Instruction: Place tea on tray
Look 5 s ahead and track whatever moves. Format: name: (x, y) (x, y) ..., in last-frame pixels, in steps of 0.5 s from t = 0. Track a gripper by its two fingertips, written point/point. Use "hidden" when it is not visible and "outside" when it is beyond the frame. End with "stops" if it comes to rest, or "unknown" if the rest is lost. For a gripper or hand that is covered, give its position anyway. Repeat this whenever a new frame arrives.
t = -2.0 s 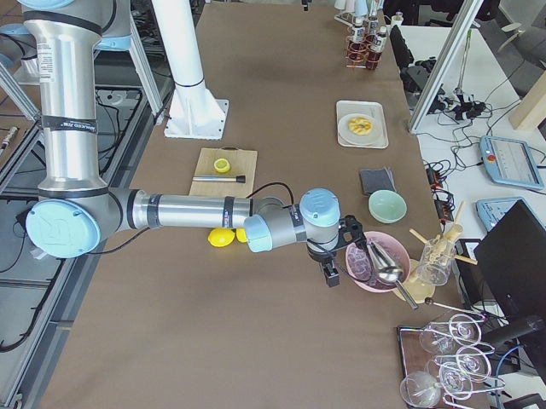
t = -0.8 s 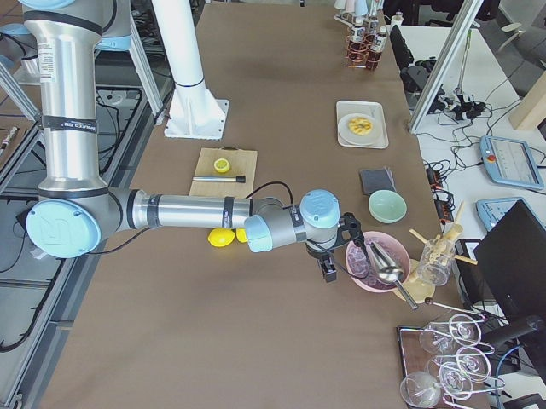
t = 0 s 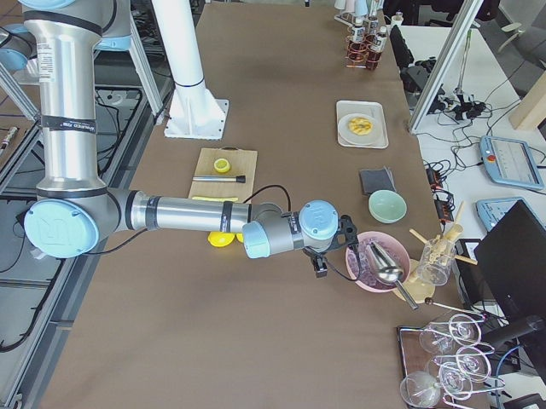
tea bottle with white cap: (356, 42) (356, 42) (356, 42) (356, 42) (356, 42) (356, 42) (356, 42) (356, 42) (356, 42) (359, 34) (361, 21)
robot's left gripper: (311, 0)/(307, 7) (333, 4)/(329, 12) (350, 14)/(347, 22) (356, 16)/(355, 24) (357, 18)/(356, 25) (358, 21)/(357, 25) (359, 19)/(358, 25) (361, 18)/(360, 24) (361, 19)/(361, 24) (364, 17)/(364, 20) outside

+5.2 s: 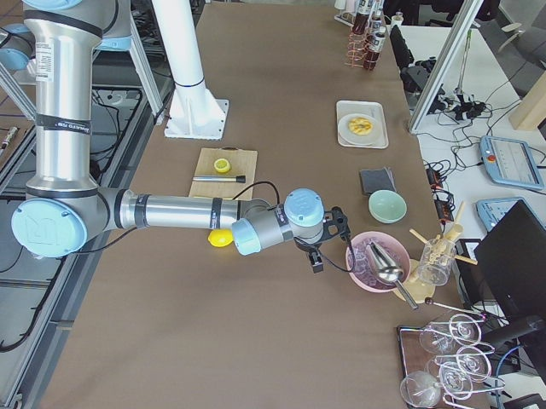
tea bottle with white cap: (362, 14) (344, 34) (326, 54) (305, 75) (284, 97) (282, 99) (282, 101) stops
robot's left gripper: outside outside (333, 31)/(334, 34) (304, 63)/(305, 67) (286, 76)/(286, 80) (283, 79)/(283, 84) (283, 80)/(283, 85) (282, 73)/(282, 86) (289, 57)/(287, 68) (304, 30)/(301, 40) (313, 8)/(309, 16)
robot's right gripper: (306, 238)/(315, 265) (306, 238)/(316, 265) (310, 236)/(320, 263) (310, 237)/(320, 264) (308, 238)/(318, 265) (309, 238)/(318, 266) (309, 239)/(318, 266) (310, 238)/(319, 265) (333, 201)/(339, 227) (333, 154)/(336, 178) (317, 110)/(316, 131)

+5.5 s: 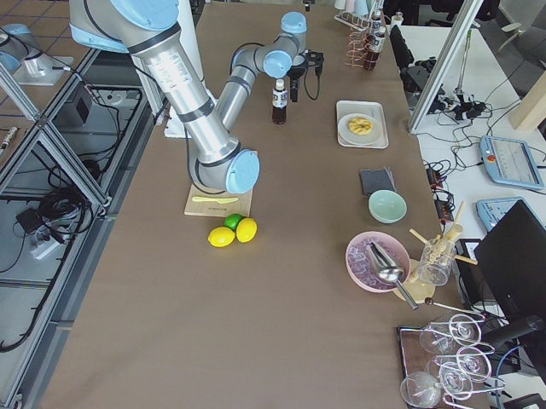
tea bottle with white cap: (279, 103) (279, 103) (279, 103) (279, 103) (284, 99) (308, 93) (341, 87) (357, 87) (360, 93) stops
robot's right gripper: (297, 86)/(295, 103) (280, 76)/(279, 90) (280, 77)/(279, 90) (280, 79)/(280, 90) (281, 80)/(281, 85) (303, 70)/(304, 75) (345, 63)/(346, 67) (362, 70)/(363, 74) (363, 73)/(364, 78) (363, 69)/(364, 78) (363, 68)/(366, 83)

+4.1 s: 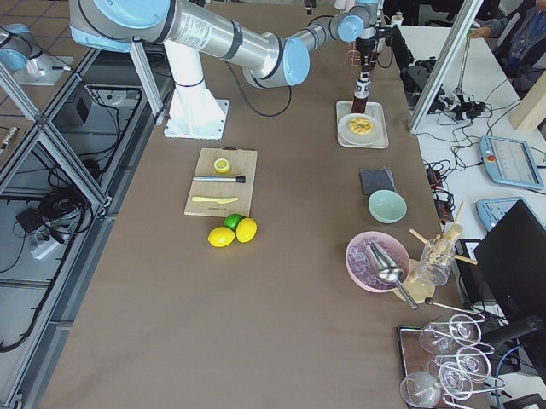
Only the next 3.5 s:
robot's left gripper: (314, 8)/(309, 15) (313, 8)/(309, 14) (311, 6)/(307, 13) (306, 1)/(303, 8) outside/(299, 6) stops
robot's right gripper: (363, 73)/(364, 78) (363, 66)/(365, 77) (362, 79)/(366, 93) (358, 136)/(368, 153) (350, 202)/(364, 224) (326, 248)/(339, 275) stops

